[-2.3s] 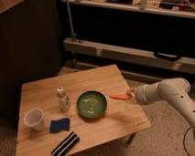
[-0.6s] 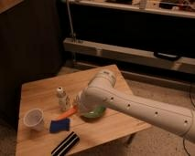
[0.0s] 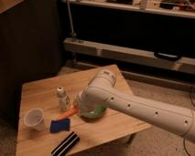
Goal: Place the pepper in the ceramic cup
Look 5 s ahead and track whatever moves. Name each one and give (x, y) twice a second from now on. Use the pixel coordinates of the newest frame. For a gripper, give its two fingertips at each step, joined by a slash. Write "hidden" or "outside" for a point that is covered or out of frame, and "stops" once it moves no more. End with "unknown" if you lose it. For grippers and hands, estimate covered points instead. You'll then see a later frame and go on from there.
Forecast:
orange carrot-shaped pepper: (69, 113) (68, 102) (65, 93) (63, 93) (61, 93) stops
robot's right gripper: (78, 108)/(79, 110) (77, 93)/(78, 95) (74, 86)/(75, 88) (69, 86)/(70, 88) stops

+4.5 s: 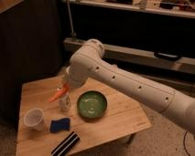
orange carrot-shaped pepper: (60, 93) (60, 93) (61, 93) (62, 92) (63, 92) (63, 92) (62, 94) (54, 100) (47, 107) (42, 114) (33, 117)
translucent plastic cup: (34, 120) (34, 120) (34, 120) (34, 120) (34, 120) (34, 120) (34, 120) (34, 120) (34, 120) (33, 120) (28, 121)
robot's right gripper: (69, 86)/(70, 88) (69, 86)/(70, 88) (69, 86)/(70, 88) (69, 86)/(70, 88) (71, 87)/(72, 89) (71, 87)/(72, 89) (71, 92)/(72, 94) (62, 98)/(63, 100) (57, 109)/(57, 111) (50, 112)/(51, 114) (37, 115)/(37, 117)

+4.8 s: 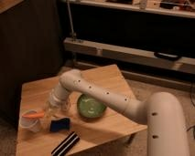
orange carrot-shaped pepper: (35, 116) (30, 119) (24, 122) (18, 124) (12, 123) (9, 124) (3, 128) (4, 125) (6, 123) (7, 122) (10, 123)
translucent plastic cup: (30, 121) (26, 121) (22, 122) (18, 122) (16, 123) stops
robot's right gripper: (42, 115)/(43, 117) (34, 112)/(35, 114) (36, 115)/(37, 117) (25, 122)/(26, 124) (23, 117)/(24, 119) (19, 119)/(20, 121) (12, 120)/(13, 122) (13, 118)/(15, 120) (12, 114)/(18, 122) (11, 107)/(23, 125) (12, 106)/(24, 125)

